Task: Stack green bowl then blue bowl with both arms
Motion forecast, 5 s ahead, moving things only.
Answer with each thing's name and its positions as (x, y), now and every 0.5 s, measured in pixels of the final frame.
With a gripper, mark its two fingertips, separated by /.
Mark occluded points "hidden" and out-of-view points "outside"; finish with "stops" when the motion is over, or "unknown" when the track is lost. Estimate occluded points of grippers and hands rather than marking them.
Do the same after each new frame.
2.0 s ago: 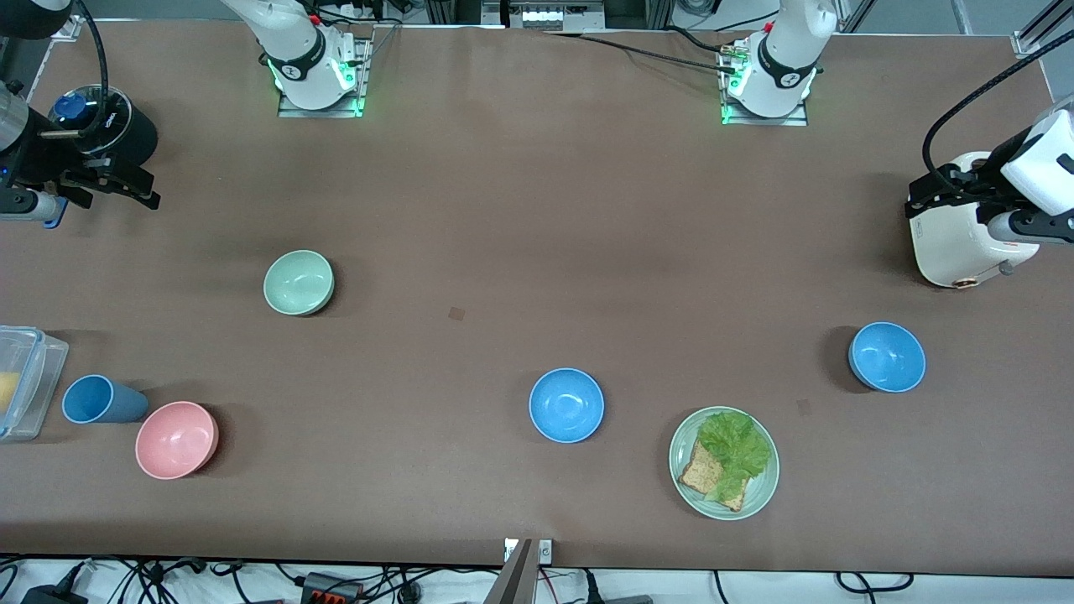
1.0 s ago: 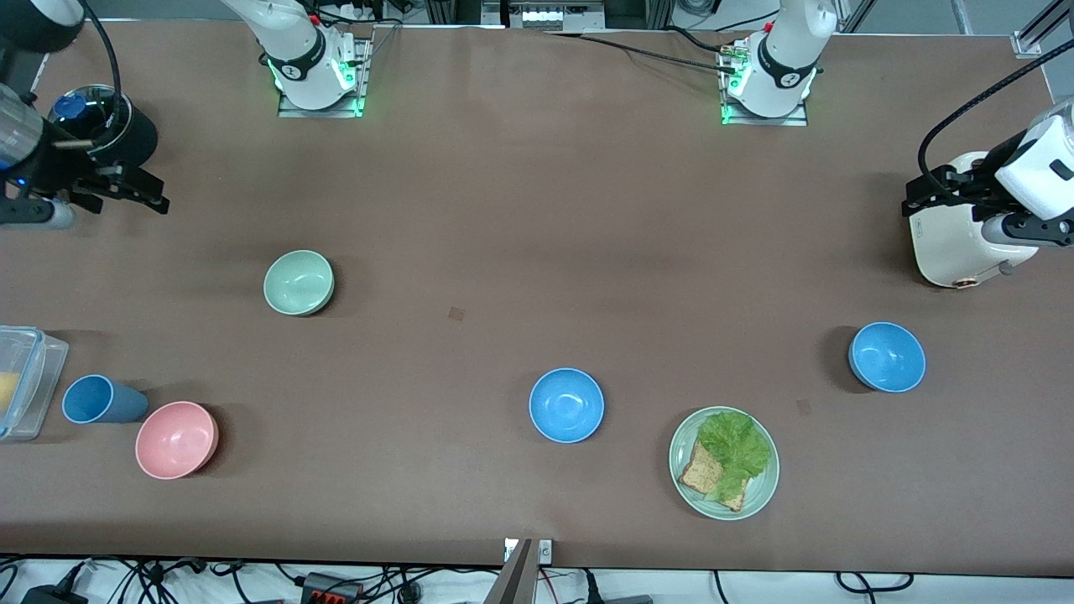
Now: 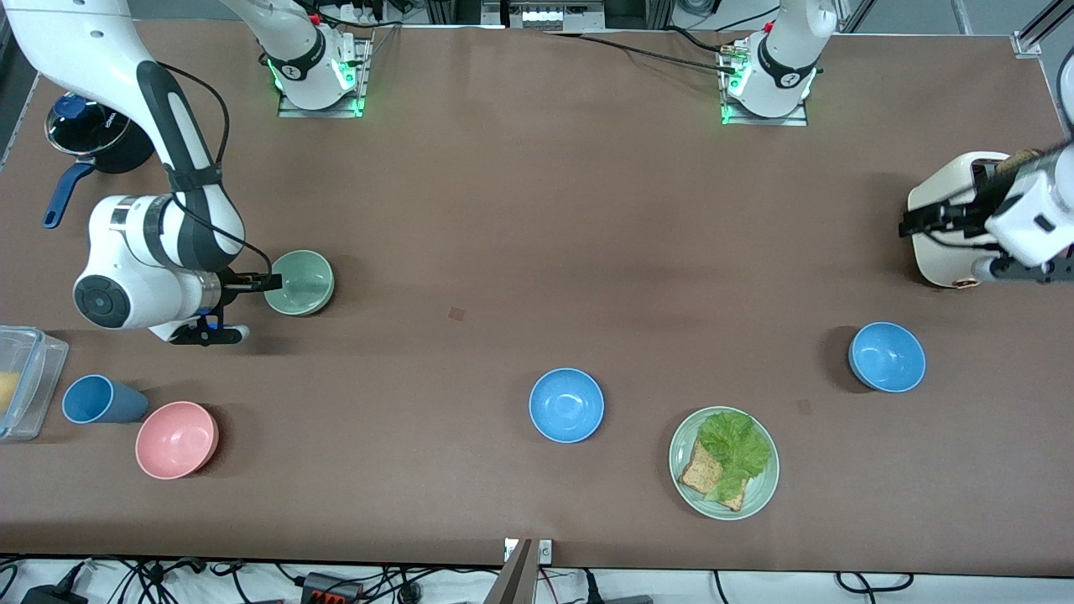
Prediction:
green bowl: (299, 282) (299, 282) (299, 283) (302, 287) (354, 290) (443, 264) (501, 254) (522, 249) stops
blue bowl: (886, 357) (886, 357) (886, 357) (886, 357) (886, 357) (886, 357) (880, 347) (875, 333) (858, 309) (779, 275) (684, 260)
robot's left gripper: (902, 234)/(961, 235) (898, 302)/(951, 302) (899, 334)/(948, 336) (897, 345)/(945, 350) (897, 346)/(938, 351) (901, 351)/(923, 355) (906, 353)/(913, 354) (907, 347)/(909, 347) (892, 316)/(894, 316) (819, 274)/(822, 274) (720, 255)/(723, 255)
robot's right gripper: (232, 279)/(276, 279) (239, 289)/(281, 289) (257, 284)/(272, 283) (261, 285)/(263, 285) (310, 287)/(311, 288) (409, 257)/(410, 258) (467, 246)/(469, 247) (490, 237)/(491, 237) (492, 243)/(496, 244) (467, 251)/(503, 257) (349, 263)/(400, 275)

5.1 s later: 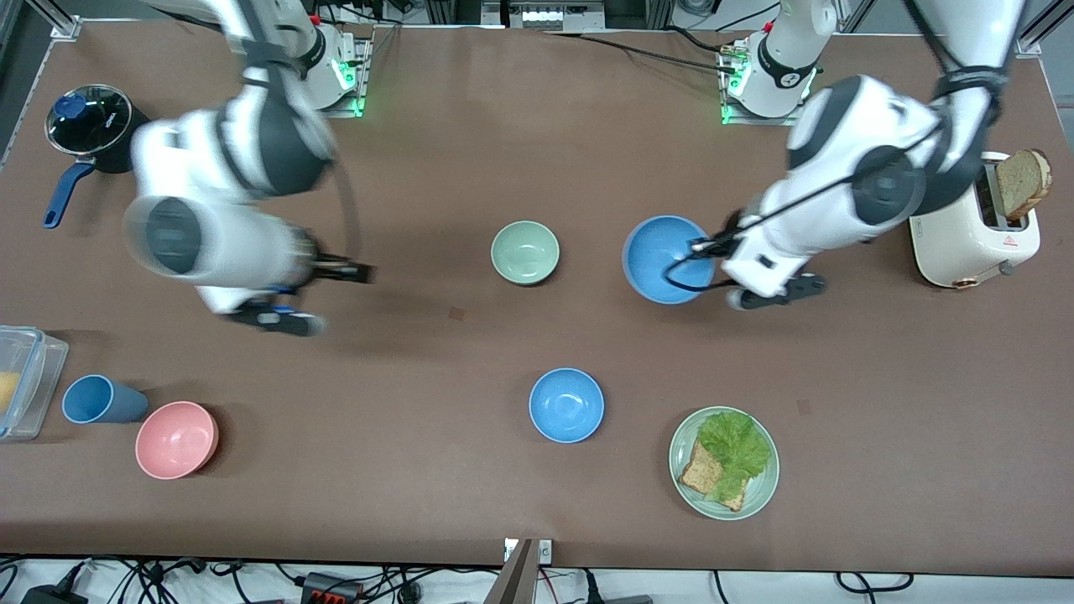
blue bowl: (668, 258) (574, 235) (536, 234) (527, 245) stops
robot's left gripper: (704, 253)/(706, 252) (604, 227)/(606, 227) (566, 223)/(568, 223) (560, 236)/(562, 235) (559, 241)/(560, 240) (556, 242)/(559, 241) (553, 247)/(565, 244) (603, 276)/(617, 272) (694, 303)/(725, 298) (766, 293)/(818, 298) (834, 278)/(893, 285)
robot's right gripper: (313, 262)/(366, 274) (149, 271)/(205, 278) (100, 267)/(159, 273) (84, 271)/(145, 277) (59, 266)/(121, 269) (78, 234)/(142, 235) (82, 231)/(145, 233) (93, 234)/(155, 235) (85, 231)/(148, 232) (82, 232)/(145, 233) (75, 232)/(140, 234)

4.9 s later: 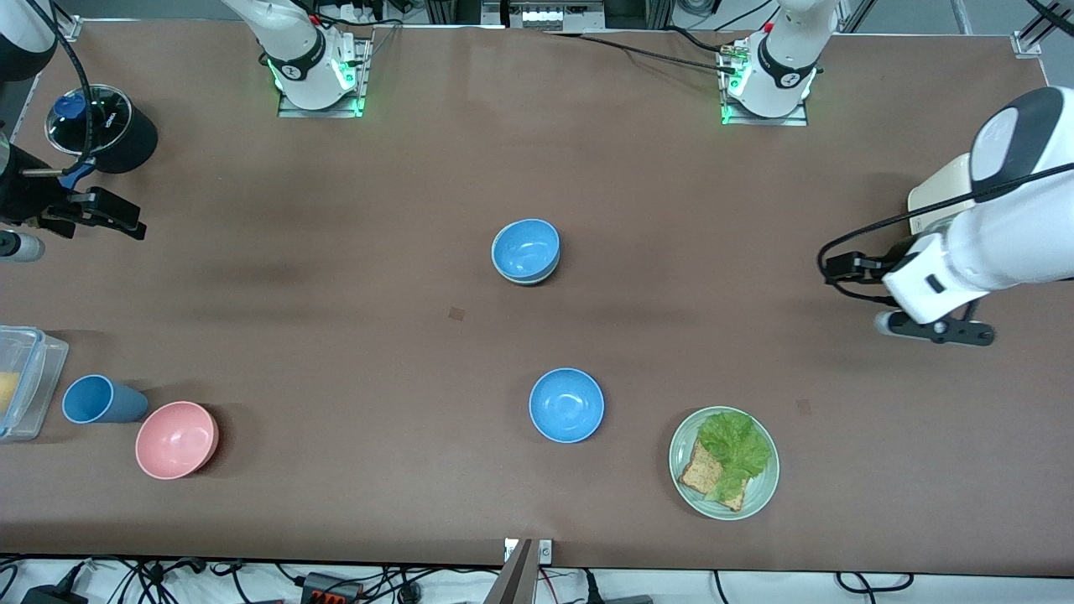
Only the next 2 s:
robot's left gripper: (828, 278)/(886, 286) (888, 272)/(949, 268) (923, 228)/(985, 224) (902, 215)/(963, 213) (902, 213)/(963, 212)

